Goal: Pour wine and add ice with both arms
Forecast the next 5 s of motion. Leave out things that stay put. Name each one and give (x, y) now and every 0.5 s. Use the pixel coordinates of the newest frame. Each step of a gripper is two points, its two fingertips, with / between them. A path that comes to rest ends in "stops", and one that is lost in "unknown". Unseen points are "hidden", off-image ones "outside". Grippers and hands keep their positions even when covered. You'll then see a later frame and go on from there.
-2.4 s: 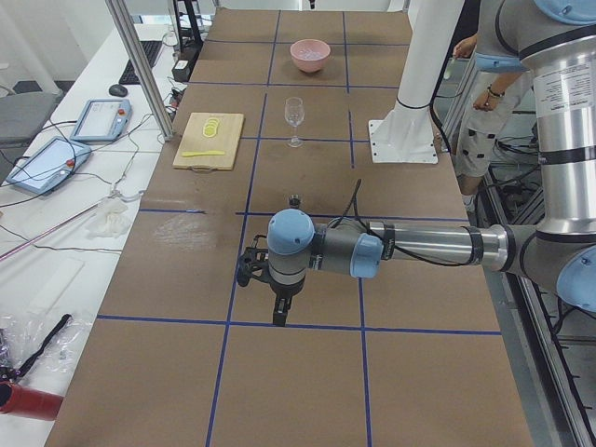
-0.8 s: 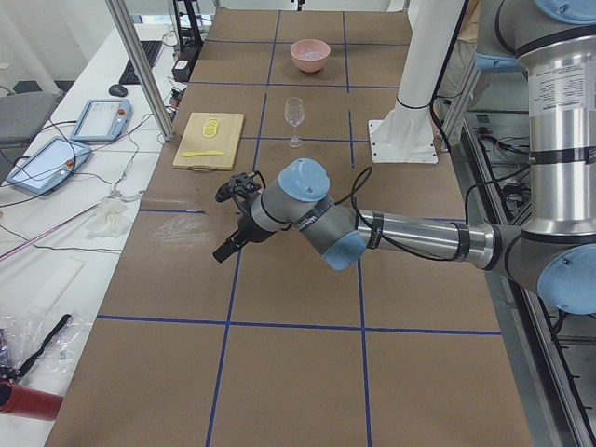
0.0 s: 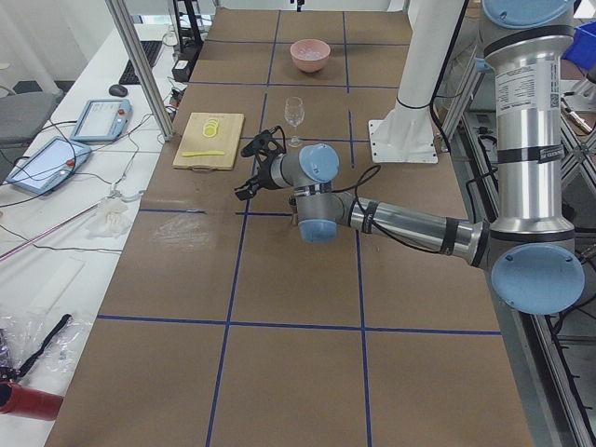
robot's left gripper: (238, 190)/(259, 171) (260, 183)/(275, 163) (277, 193)/(286, 173) (287, 206)/(294, 187) (291, 214)/(297, 196) (291, 221)/(296, 203) (290, 218)/(293, 207) stops

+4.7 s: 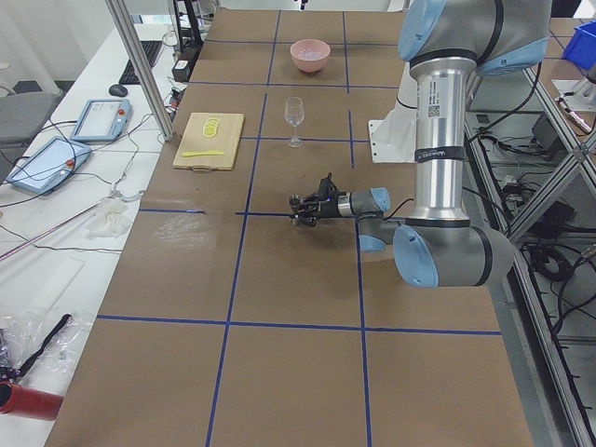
steel jigger: (294, 210) (294, 202) (294, 194) (294, 179) (294, 157) (295, 136) (294, 121) (290, 116) (286, 110) (284, 108) (283, 105)
robot's left gripper: (290, 217)/(292, 209) (289, 213)/(290, 209) (287, 205)/(289, 200) (289, 178)/(291, 175) (291, 150)/(294, 147) (290, 133)/(293, 131) (289, 120)/(292, 119) (285, 115)/(287, 115) (280, 113)/(283, 115) (278, 109)/(280, 112) (276, 106)/(278, 110)

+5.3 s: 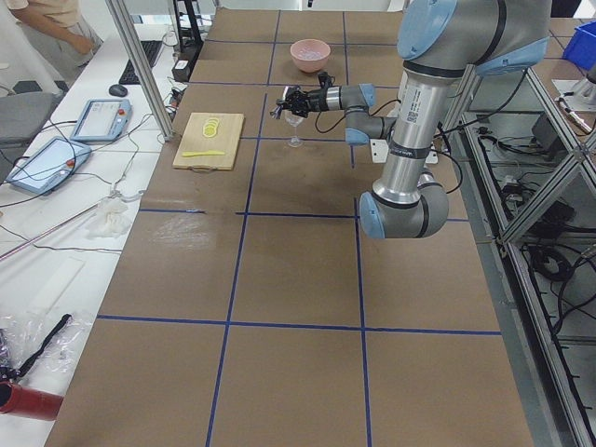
steel jigger: (282, 104) (283, 100) (283, 96) (284, 92) (283, 90) (285, 107) (287, 127) (287, 151) (285, 184) (287, 199) (289, 205)
robot's left gripper: (276, 104)/(278, 108) (275, 98)/(277, 103) (275, 94)/(276, 99) (279, 90)/(280, 95) (278, 90)/(279, 93) (280, 98)/(283, 99) (283, 123)/(285, 121) (284, 160)/(285, 156) (282, 193)/(283, 189) (281, 208)/(282, 203) (283, 213)/(284, 209)

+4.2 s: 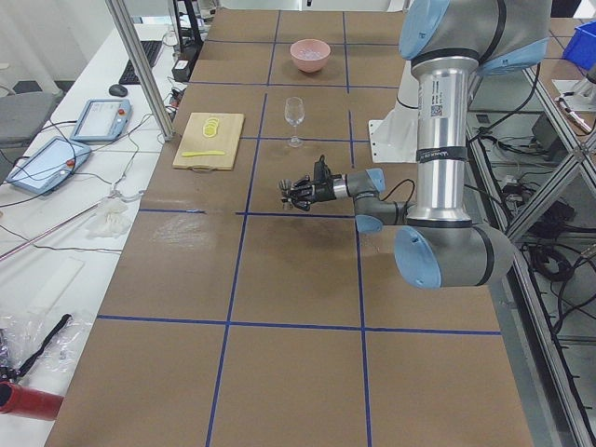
steel jigger: (285, 195) (288, 201) (290, 207) (292, 210) (293, 210) (294, 210) (294, 210) (294, 210) (294, 210) (294, 210) hidden
robot's left gripper: (281, 200)/(282, 196) (282, 210)/(282, 206) (284, 215)/(285, 210) (287, 215)/(288, 211) (289, 217)/(290, 209) (291, 219)/(293, 200) (286, 211)/(288, 189) (284, 197)/(287, 176) (259, 191)/(269, 173) (219, 208)/(237, 194) (198, 246)/(221, 227)

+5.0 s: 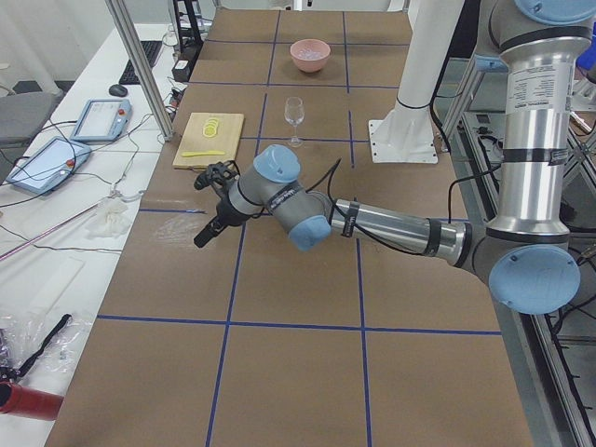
robot's left gripper: (198, 244)/(220, 225) (244, 320)/(258, 291) (281, 331)/(287, 298) (282, 327)/(288, 294) (277, 323)/(285, 290) (273, 320)/(281, 287) (270, 318)/(278, 285) stops
robot's right gripper: (309, 8)/(304, 0) (309, 8)/(305, 0) (309, 7)/(304, 0) (308, 7)/(304, 2) (306, 26)/(304, 20) (307, 48)/(306, 41) (310, 56)/(309, 50) (311, 57)/(310, 51) (312, 58)/(311, 53) (311, 58)/(311, 55) (309, 53)/(309, 51)

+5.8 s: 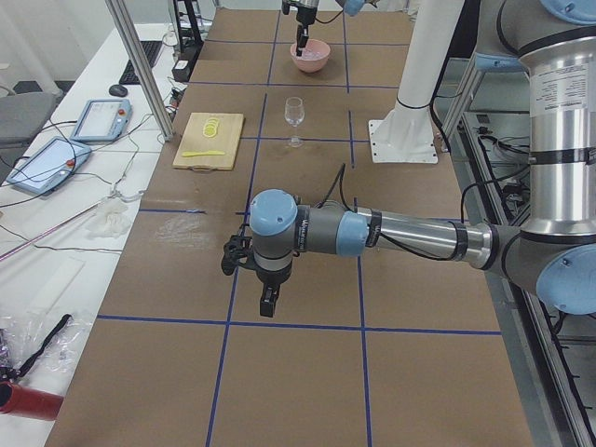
clear ice cube: (298, 56) (294, 74) (296, 86) (299, 96) (297, 99) (296, 102) (295, 111) (294, 119) stops
robot's right gripper: (298, 58)/(297, 56) (294, 75)/(294, 72) (296, 90)/(296, 87) (298, 98)/(298, 95) (293, 101)/(293, 97) (293, 101)/(293, 97) (295, 102)/(294, 91) (288, 82)/(287, 70) (279, 46)/(275, 36) (289, 18)/(285, 8) (305, 8)/outside

